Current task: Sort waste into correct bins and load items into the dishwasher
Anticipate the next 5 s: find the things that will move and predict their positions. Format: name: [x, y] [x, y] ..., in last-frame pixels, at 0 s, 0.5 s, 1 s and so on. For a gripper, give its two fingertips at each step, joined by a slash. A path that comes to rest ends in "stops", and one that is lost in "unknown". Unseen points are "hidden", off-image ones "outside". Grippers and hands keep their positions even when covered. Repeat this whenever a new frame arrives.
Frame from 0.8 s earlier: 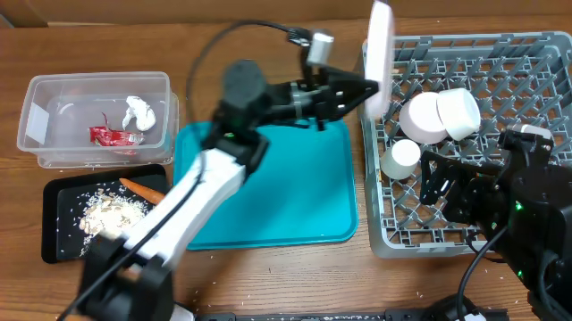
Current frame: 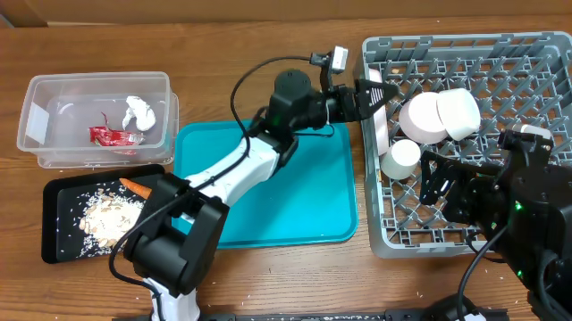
robot's left gripper: [373, 95]/[394, 89] [246, 105]/[293, 99] [108, 170]/[178, 163] [100, 176]/[171, 168] [99, 176]/[170, 168] [99, 176]/[170, 168] [99, 176]/[170, 168] [99, 176]/[170, 168] [87, 169]/[161, 160] [108, 166]/[177, 171] [144, 189]/[199, 193]
robot's right gripper: [420, 157]/[477, 167] [420, 157]/[477, 167] [420, 157]/[477, 167] [450, 172]/[509, 183] [435, 180]/[483, 193] [418, 185]/[459, 196] stops

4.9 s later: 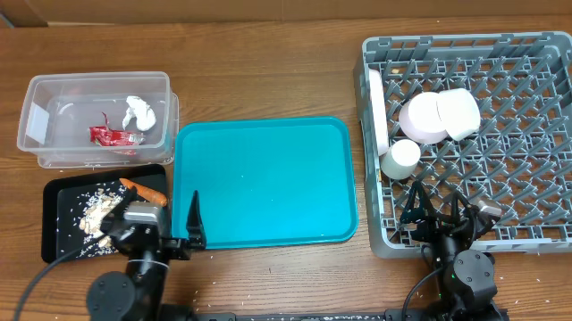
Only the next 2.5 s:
robot's left gripper: [138, 188]/[195, 192] [160, 181]/[210, 186] [168, 186]/[216, 192] stops

